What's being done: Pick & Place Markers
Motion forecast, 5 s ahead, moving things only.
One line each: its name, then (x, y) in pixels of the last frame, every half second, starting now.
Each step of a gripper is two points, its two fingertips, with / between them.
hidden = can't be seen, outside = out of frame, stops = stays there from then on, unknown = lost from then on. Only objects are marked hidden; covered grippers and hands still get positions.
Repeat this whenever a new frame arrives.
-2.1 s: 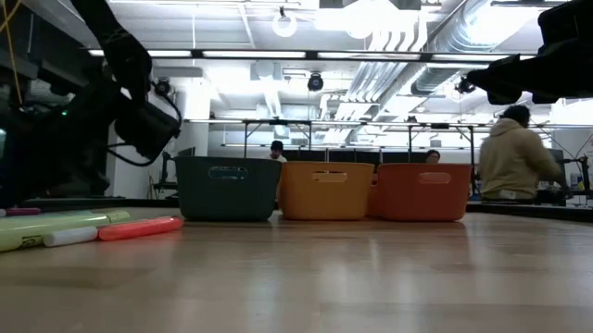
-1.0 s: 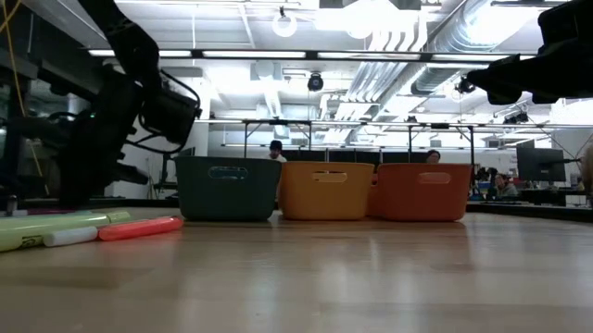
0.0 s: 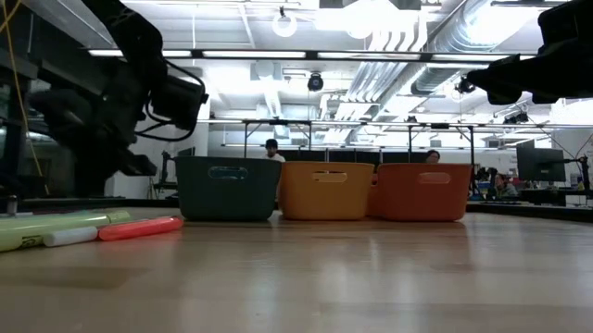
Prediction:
robot's left gripper: (77, 191)/(77, 191) (65, 182)/(65, 182) (110, 197)/(110, 197) (85, 192)/(85, 192) (41, 182)/(41, 182) (60, 154)/(60, 154) (43, 156)/(44, 154) outside outside outside outside

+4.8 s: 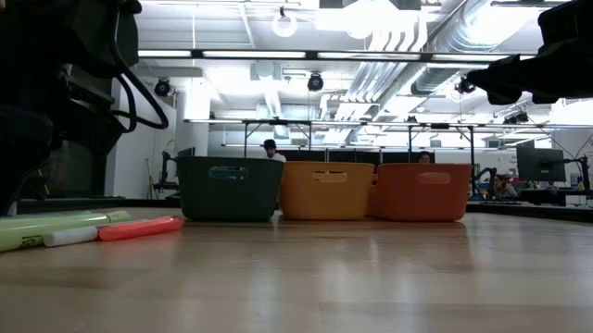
white marker with magenta cap: (19, 217) (19, 217) (19, 217) (36, 197) (112, 144) (189, 110) hidden hidden hidden hidden hidden
robot's left gripper: outside outside outside (15, 196)/(14, 196) (96, 135)/(97, 134) (212, 122)/(214, 122) (222, 158)/(224, 158) (216, 162)/(226, 161) (209, 146)/(219, 145) (137, 113)/(148, 113) (78, 111)/(91, 109)

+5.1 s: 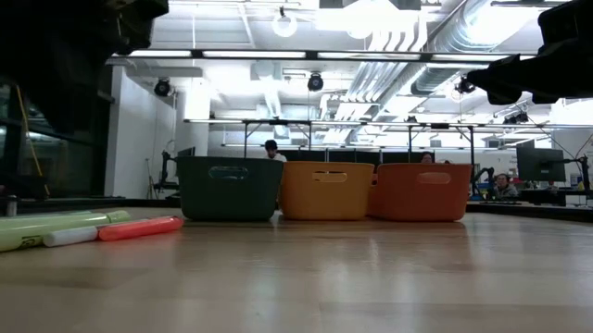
teal highlighter: (37, 221) (37, 221) (37, 221) (37, 221) (38, 221) (39, 221) (42, 222) (44, 220) (76, 201) (158, 161) (240, 120)
white marker with red cap: (98, 232) (98, 232) (98, 232) (98, 232) (102, 232) (110, 231) stops
robot's left gripper: (77, 117)/(90, 113) (34, 159)/(53, 156) (27, 165)/(49, 164) (13, 178)/(35, 178) (17, 189)/(38, 188) outside/(18, 217) outside outside outside/(4, 187) (90, 121)/(98, 119) (236, 117)/(243, 111)

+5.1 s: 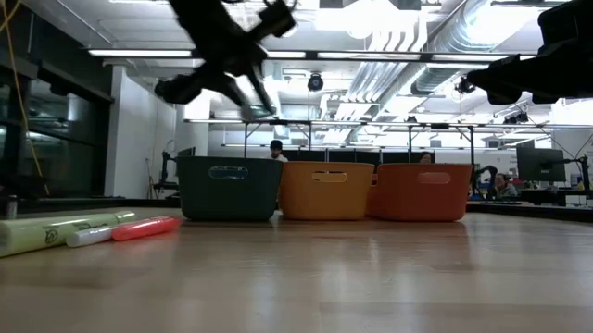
teal highlighter: (257, 112) (292, 127) (321, 139) hidden hidden hidden hidden hidden hidden hidden hidden
robot's left gripper: (248, 118)/(255, 113) (304, 118)/(310, 114) (299, 151)/(306, 149) (291, 158)/(304, 154) (284, 148)/(297, 144) (224, 109)/(239, 109) (146, 91)/(164, 90) (94, 126)/(117, 121) (75, 152)/(106, 143) (29, 175)/(68, 172) (27, 206)/(66, 205)

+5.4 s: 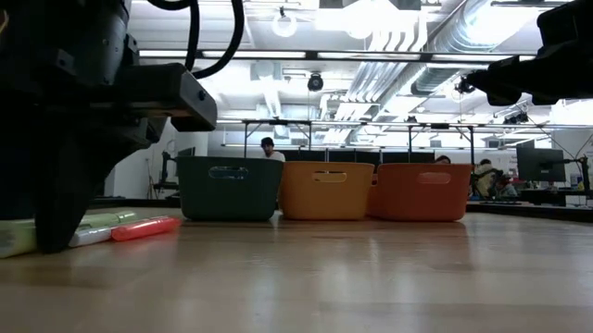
yellow highlighter: (62, 230) (74, 230) (74, 227) (76, 214) (142, 111) (236, 103) (284, 109) (310, 124) (311, 148) hidden hidden
white marker with red cap: (113, 232) (169, 235) stops
coral red highlighter: (145, 228) (205, 231) stops
robot's left gripper: outside/(22, 252) outside/(13, 255) outside/(16, 250) (41, 204)/(56, 205) (117, 113)/(128, 110) (209, 108)/(219, 103) (273, 119)/(280, 115) (301, 130)/(309, 127) (294, 154)/(302, 152) (291, 159)/(305, 155) (288, 154)/(305, 150)

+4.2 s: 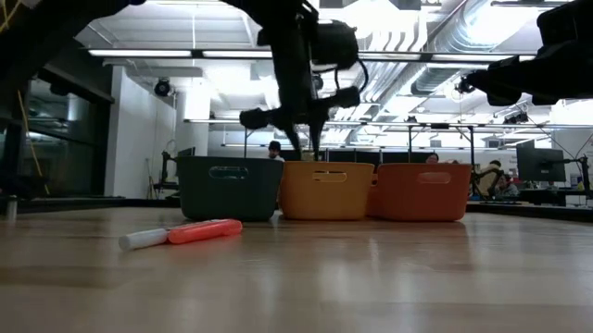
coral red highlighter: (205, 231) (205, 231) (205, 231) (205, 231) (205, 231) (205, 231) (205, 231) (205, 231) (208, 231) (217, 231) (227, 231)
robot's left gripper: (291, 160)/(299, 159) (290, 159)/(306, 155) (276, 144)/(292, 142) (235, 112)/(254, 111) (208, 95)/(230, 94) (175, 125)/(200, 121) (168, 168)/(194, 166) (165, 184)/(191, 183) (165, 200)/(192, 200) (159, 202)/(186, 203) (149, 215)/(175, 218)

